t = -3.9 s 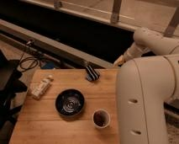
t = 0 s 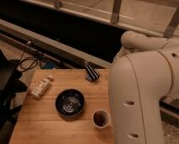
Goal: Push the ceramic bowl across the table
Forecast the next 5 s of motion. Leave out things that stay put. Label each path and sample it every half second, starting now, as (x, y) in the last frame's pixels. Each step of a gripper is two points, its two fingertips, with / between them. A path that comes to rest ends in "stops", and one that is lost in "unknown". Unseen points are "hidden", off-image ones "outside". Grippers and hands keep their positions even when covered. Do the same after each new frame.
robot's right gripper: (113, 76)/(115, 76) (111, 77)/(114, 77) (108, 78)/(113, 79) (98, 74)/(111, 78) (91, 81)/(106, 83) (89, 92)/(103, 92) (91, 93)/(100, 93) (91, 94)/(98, 93) (91, 96)/(96, 96) (90, 98)/(94, 97) (85, 100)/(89, 99)

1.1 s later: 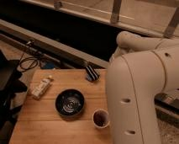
robot's right gripper: (107, 77)/(113, 78) (96, 75)/(110, 78) (91, 83)/(105, 85) (90, 92)/(102, 92) (91, 93)/(99, 93) (91, 94)/(98, 94) (91, 97)/(95, 96) (90, 98)/(94, 98) (85, 100)/(89, 100) (85, 98)/(86, 97) (87, 97)/(88, 97)

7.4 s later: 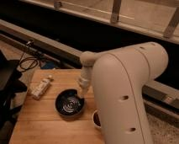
black ceramic bowl: (70, 103) (70, 103) (69, 103) (64, 102) (63, 102) (63, 102) (63, 102) (63, 102) (63, 102) (62, 102) (59, 102)
robot's right gripper: (80, 98)/(82, 98) (89, 103)/(90, 103) (87, 107)/(90, 107) (76, 106)/(80, 106) (69, 105)/(73, 105) (67, 104)/(72, 103) (73, 98)/(74, 98) (80, 102)/(81, 102) (85, 106)/(86, 106) (78, 107)/(79, 106) (70, 108)/(75, 106)

